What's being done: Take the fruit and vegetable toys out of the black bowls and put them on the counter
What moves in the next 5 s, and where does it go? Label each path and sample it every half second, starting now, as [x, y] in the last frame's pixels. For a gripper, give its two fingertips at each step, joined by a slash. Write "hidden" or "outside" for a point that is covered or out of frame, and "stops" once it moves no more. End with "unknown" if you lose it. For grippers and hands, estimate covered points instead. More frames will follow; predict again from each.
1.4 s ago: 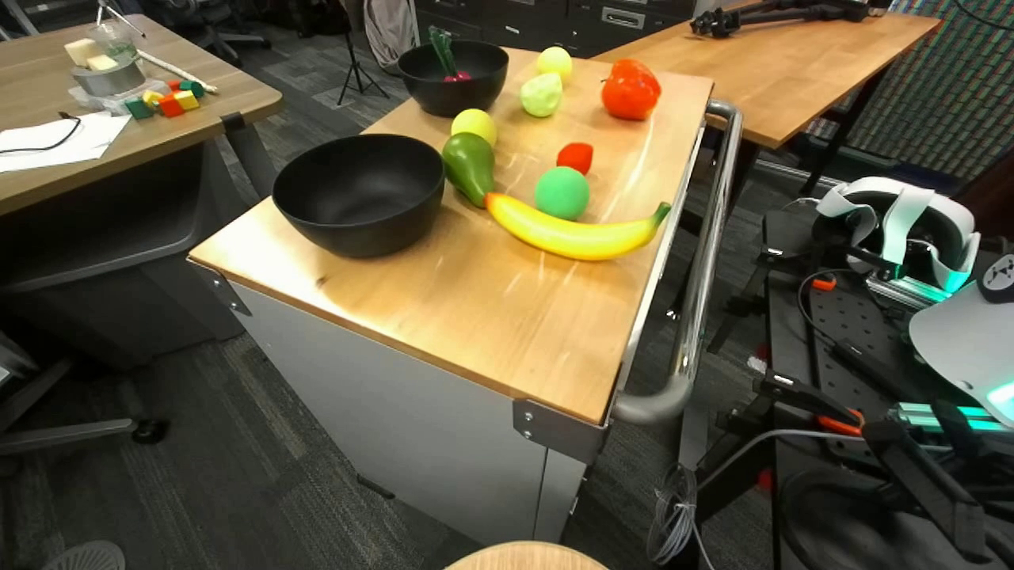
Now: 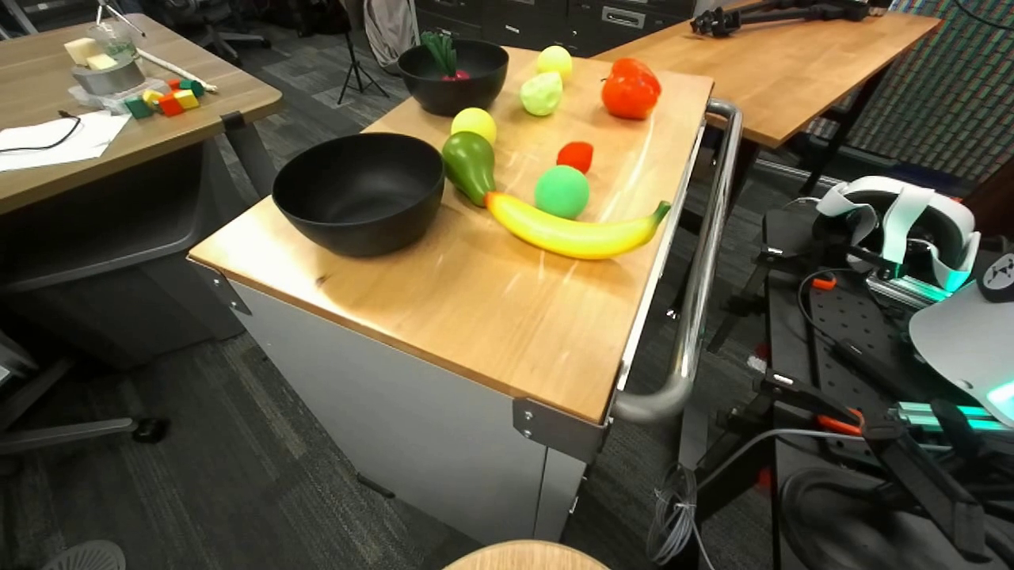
red radish toy with green leaves: [450, 68] [450, 68] [450, 68] [447, 65] [445, 63] [445, 63] [443, 67] [439, 72] [447, 41] [453, 17] hidden
gripper: outside [558, 7]/[497, 4] [519, 32]/[457, 32] [491, 52]/[430, 46] [472, 29]/[407, 16] [463, 28]/[400, 14] [454, 46]/[402, 34] [437, 51]/[420, 47] [436, 32]/[433, 32] outside outside

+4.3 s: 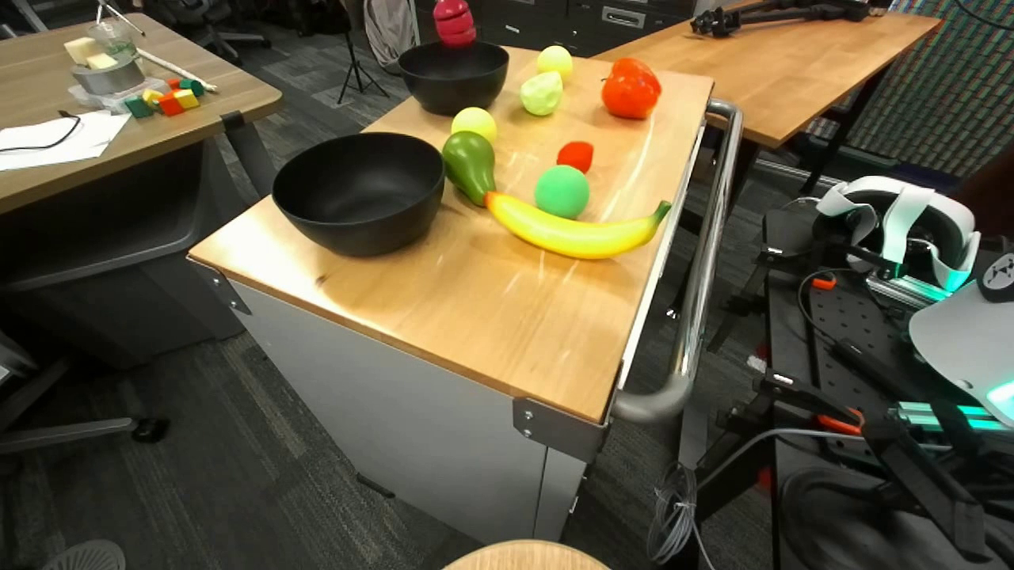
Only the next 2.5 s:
red radish toy with green leaves: [453, 17] hidden [591, 5] [596, 24] [609, 42] [616, 49]
gripper: outside outside outside outside [620, 10]/[617, 10] outside

